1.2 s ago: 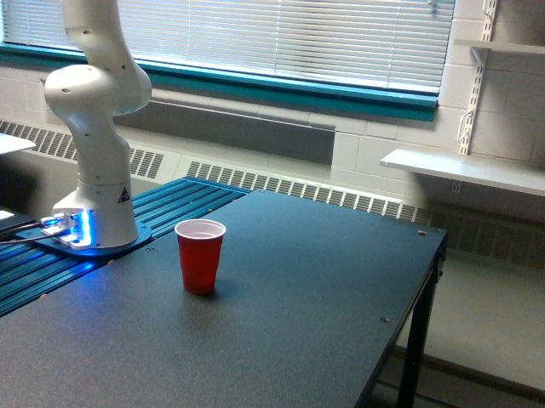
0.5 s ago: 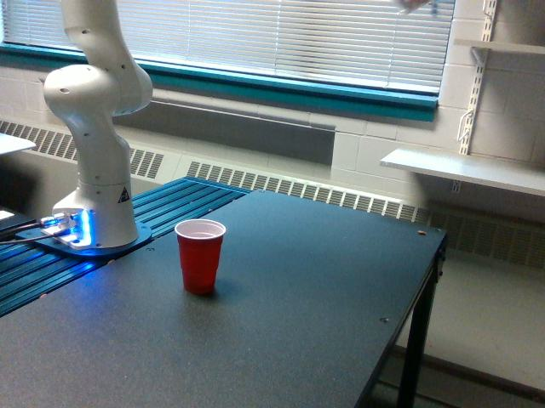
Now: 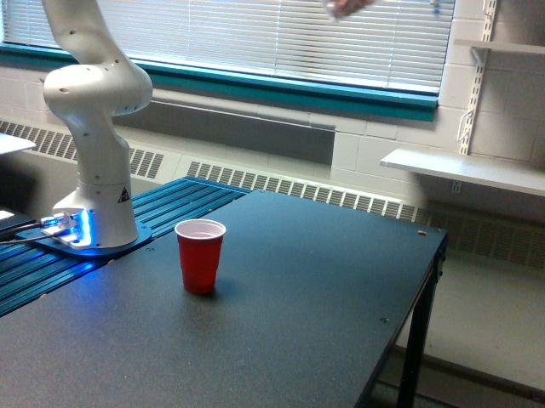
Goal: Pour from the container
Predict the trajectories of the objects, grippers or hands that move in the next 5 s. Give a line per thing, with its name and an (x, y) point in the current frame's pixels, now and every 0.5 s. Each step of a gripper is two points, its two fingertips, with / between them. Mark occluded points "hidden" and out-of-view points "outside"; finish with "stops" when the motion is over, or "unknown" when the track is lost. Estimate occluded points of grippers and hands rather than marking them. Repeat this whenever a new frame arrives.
clear plastic cup: (353, 2) (315, 5) (279, 12) (255, 32) (231, 68) (210, 92) (190, 115) (173, 127) (163, 138) (157, 147) (153, 151)
reddish beans: (349, 6) (309, 15) (271, 26) (244, 46) (218, 83) (197, 106) (176, 126) (161, 137) (152, 148) (146, 155) (146, 161)
gripper: outside outside (278, 17)/(280, 19) (252, 37)/(254, 38) (226, 79)/(227, 80) (204, 101)/(206, 102) (188, 123)/(190, 123) (172, 131)/(173, 132) (161, 142)/(162, 143) (156, 150)/(157, 150) (152, 154)/(153, 154)

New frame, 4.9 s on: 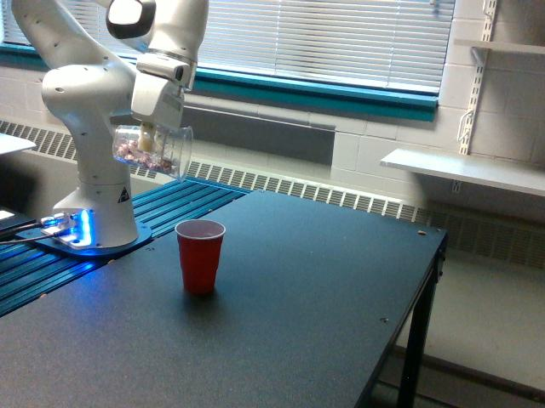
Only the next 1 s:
clear plastic cup: (153, 150) (150, 156) (149, 161)
reddish beans: (143, 157) (159, 176) (185, 208)
gripper: (153, 153)/(154, 153) (149, 160)/(150, 160) (149, 165)/(149, 165)

